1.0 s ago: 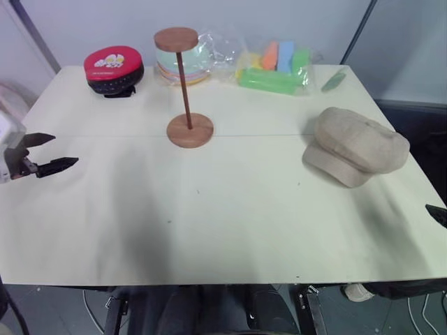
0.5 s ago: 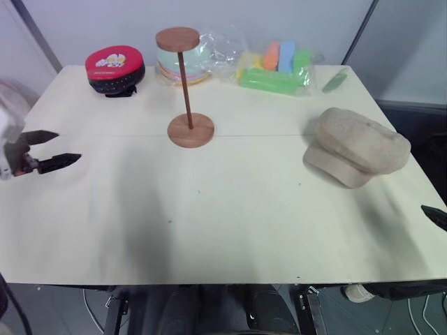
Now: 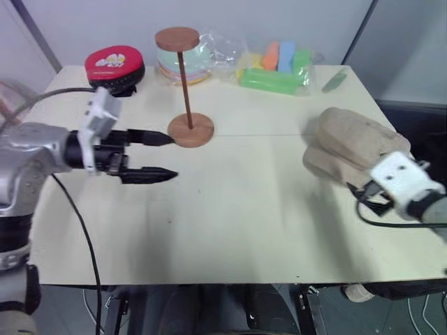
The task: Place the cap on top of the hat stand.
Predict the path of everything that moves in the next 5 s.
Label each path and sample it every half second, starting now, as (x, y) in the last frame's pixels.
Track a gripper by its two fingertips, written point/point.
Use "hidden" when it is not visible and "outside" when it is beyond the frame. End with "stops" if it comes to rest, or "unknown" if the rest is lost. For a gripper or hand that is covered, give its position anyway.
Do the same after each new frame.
beige cap: (356, 146) (356, 146) (356, 146) (336, 100) (170, 3) (168, 62) (162, 63) (168, 64) (168, 64) (172, 58) (172, 61)
left gripper: (175, 141)/(179, 174) (203, 138)/(204, 172) (203, 136)/(205, 169) (161, 91)/(179, 121) (31, 59)/(68, 73) (36, 63)/(74, 80) (83, 63)/(112, 89) (154, 78)/(171, 121) (184, 87)/(180, 120) (170, 80)/(167, 92) (162, 84)/(158, 96)
right gripper: (381, 154)/(347, 183) (340, 156)/(323, 176) (326, 155)/(323, 163) (319, 103)/(318, 109) (171, 8)/(174, 15) (171, 86)/(180, 102) (205, 90)/(201, 120) (279, 104)/(262, 142) (301, 80)/(284, 107) (302, 87)/(285, 117) (302, 89)/(286, 119)

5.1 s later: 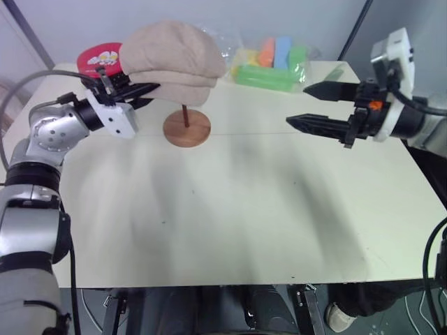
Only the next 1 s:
left gripper: (161, 84)/(156, 97) (140, 90)/(154, 118) (98, 110)/(126, 142)
right gripper: (302, 90)/(286, 119) (305, 92)/(288, 121) (312, 96)/(297, 122)

